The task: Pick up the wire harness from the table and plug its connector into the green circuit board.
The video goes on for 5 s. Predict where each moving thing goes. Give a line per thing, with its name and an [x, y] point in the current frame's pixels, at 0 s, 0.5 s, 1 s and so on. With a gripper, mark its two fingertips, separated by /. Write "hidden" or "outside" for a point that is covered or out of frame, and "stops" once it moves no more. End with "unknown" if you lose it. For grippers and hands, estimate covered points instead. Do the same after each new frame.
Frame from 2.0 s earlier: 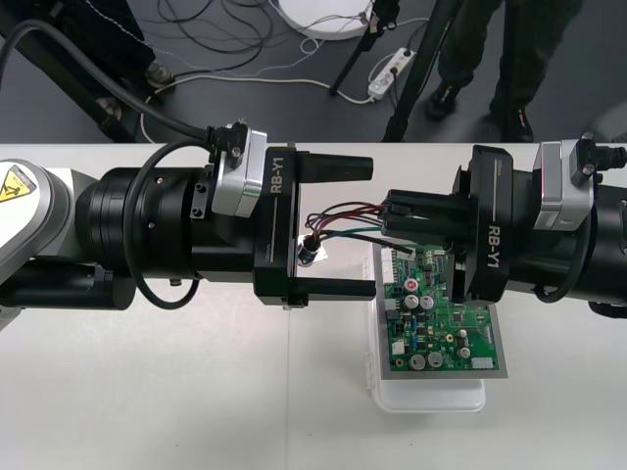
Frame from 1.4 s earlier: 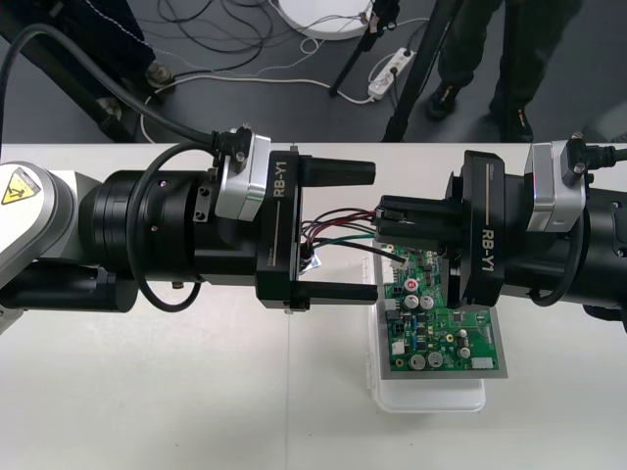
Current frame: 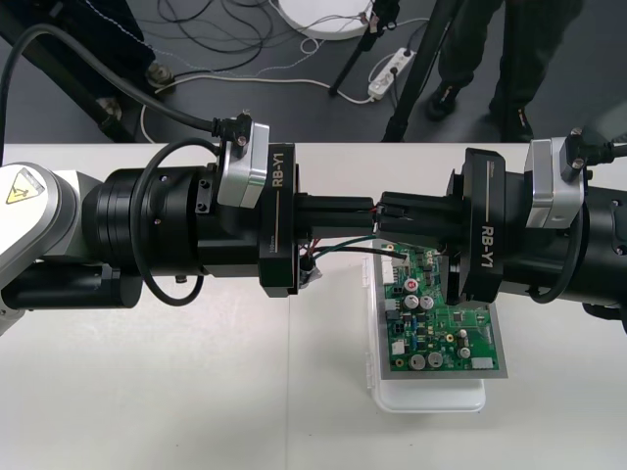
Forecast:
wire harness with black connector: [345, 234] [345, 234] [346, 234] [342, 238] [332, 244] [309, 251] [286, 263] [272, 286] [271, 305] [278, 311] [296, 312]
robot's left gripper: [367, 229]/[367, 224] [367, 228]/[367, 223] [368, 226]/[368, 222] [368, 219]/[367, 215] [353, 235]/[353, 232] [322, 241]/[322, 237] [288, 248]/[288, 245] [273, 276]/[272, 273] [262, 307]/[262, 305] [271, 310]/[271, 307] [297, 311]/[297, 309]
robot's right gripper: [378, 217]/[379, 205] [378, 217]/[380, 204] [383, 242]/[391, 176] [398, 256]/[413, 165] [462, 308]/[466, 220] [549, 357]/[528, 276] [616, 370]/[589, 295] [609, 361]/[588, 289] [578, 350]/[565, 284] [559, 337]/[550, 274] [543, 322]/[533, 260]

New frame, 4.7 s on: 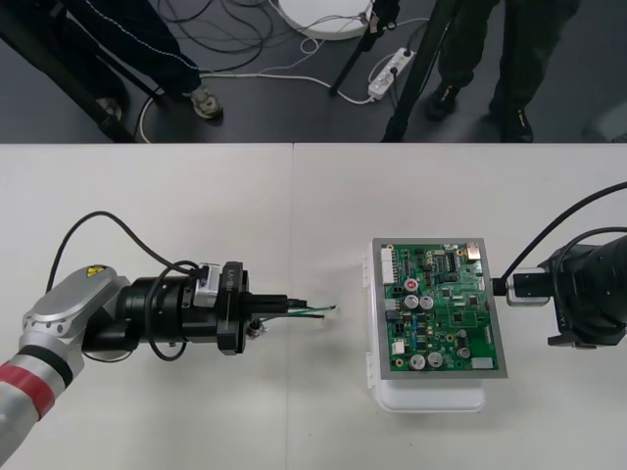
wire harness with black connector: [281, 313] [306, 308] [311, 311] [319, 316] [331, 317] [339, 319] [344, 321] stops
robot's left gripper: [282, 312]/[282, 310] [308, 308]/[308, 305] [313, 310]/[313, 307] [323, 319]/[324, 316] [336, 320]/[336, 317] [349, 319]/[349, 317] [357, 324]/[357, 321] [358, 324]/[358, 321] [358, 322]/[358, 319] [362, 325]/[361, 322] [365, 324]/[365, 321]
robot's right gripper: [551, 331]/[542, 268] [533, 323]/[523, 261] [513, 320]/[506, 259] [497, 321]/[494, 260] [495, 322]/[492, 262] [496, 325]/[492, 265] [496, 327]/[489, 266] [496, 328]/[487, 267] stops

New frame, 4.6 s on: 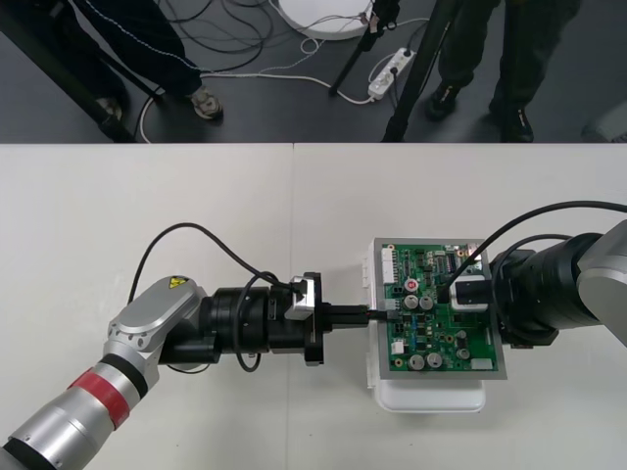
robot's left gripper: [362, 324]/[362, 321] [365, 324]/[365, 321] [368, 324]/[368, 322] [369, 331]/[368, 314] [373, 346]/[365, 282] [331, 340]/[325, 279] [255, 364]/[258, 299] [171, 379]/[185, 306] [100, 392]/[129, 304] [70, 374]/[102, 287] [70, 375]/[101, 289]
robot's right gripper: [495, 330]/[487, 270] [494, 331]/[485, 271] [494, 332]/[485, 271] [493, 332]/[485, 272] [493, 332]/[485, 271] [503, 330]/[495, 268] [545, 319]/[531, 254] [590, 292]/[571, 225] outside/[603, 205] outside outside

